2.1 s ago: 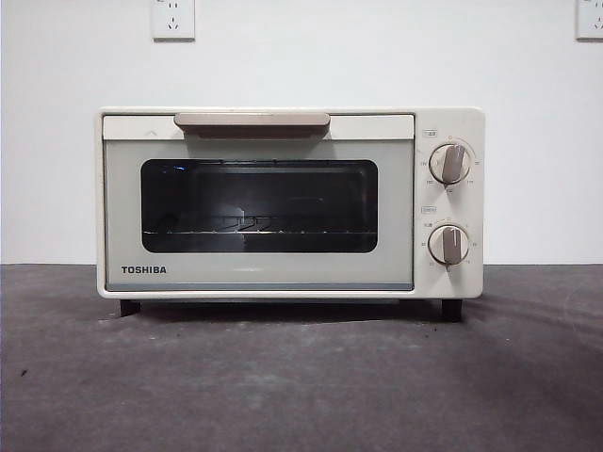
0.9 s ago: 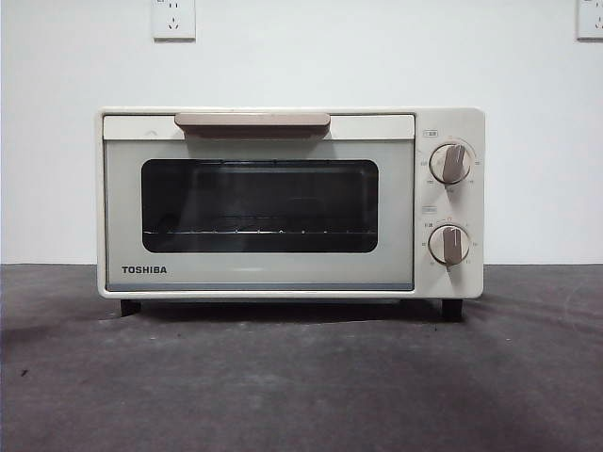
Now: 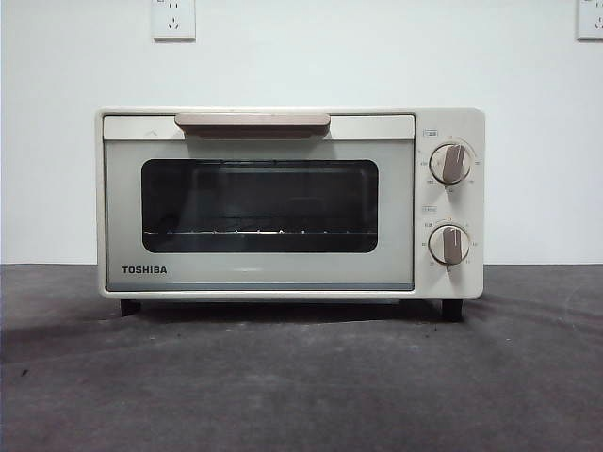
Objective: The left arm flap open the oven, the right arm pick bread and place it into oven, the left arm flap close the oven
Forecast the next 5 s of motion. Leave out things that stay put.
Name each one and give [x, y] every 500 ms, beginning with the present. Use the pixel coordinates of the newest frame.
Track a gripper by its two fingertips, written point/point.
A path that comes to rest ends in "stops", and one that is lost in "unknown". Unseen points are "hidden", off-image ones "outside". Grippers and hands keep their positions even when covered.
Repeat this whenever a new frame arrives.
golden bread: hidden hidden hidden hidden hidden hidden hidden [594, 163] [592, 33] [600, 3] [601, 2]
left gripper: outside outside outside outside outside outside outside [94, 47]/[100, 42] [209, 87]/[216, 82] [238, 120]/[244, 116] [242, 134]/[249, 129]

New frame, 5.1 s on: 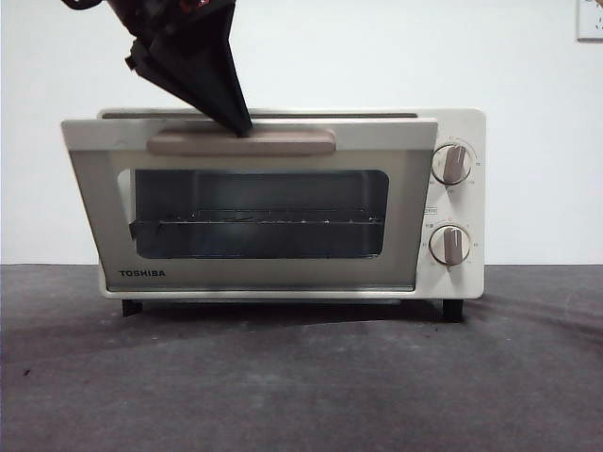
toaster oven door: [253, 202] [245, 228] [245, 291] [245, 320] stops
golden bread: [601, 2] [601, 2] [600, 2] [570, 13] [417, 95] [304, 164] [292, 189] [291, 211] [279, 218] stops
left gripper: [242, 136]/[250, 131] [221, 215]/[229, 209] [204, 268]/[214, 263] [169, 152]/[180, 146] outside outside outside outside outside outside [18, 181]/[34, 173]
right gripper: outside outside outside outside [327, 125]/[351, 148] [304, 149]/[326, 169] [285, 166]/[326, 198] [280, 170]/[352, 221] [265, 130]/[343, 185] [283, 79]/[383, 141] outside

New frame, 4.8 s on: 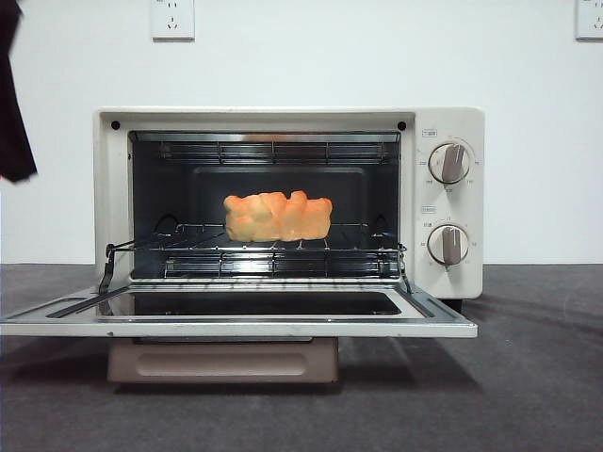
toaster oven door: [245, 318] [245, 318] [245, 318] [245, 317] [246, 300] [250, 255] [258, 212] [262, 202] stops
golden bread: [279, 218] [279, 218] [279, 218] [279, 218] [281, 214] [285, 207] stops
left gripper: [18, 181]/[34, 173] outside outside outside [13, 350]/[18, 345] [49, 309]/[57, 304] [104, 241]/[109, 235] [134, 152]/[138, 148] [125, 74]/[129, 70] outside outside

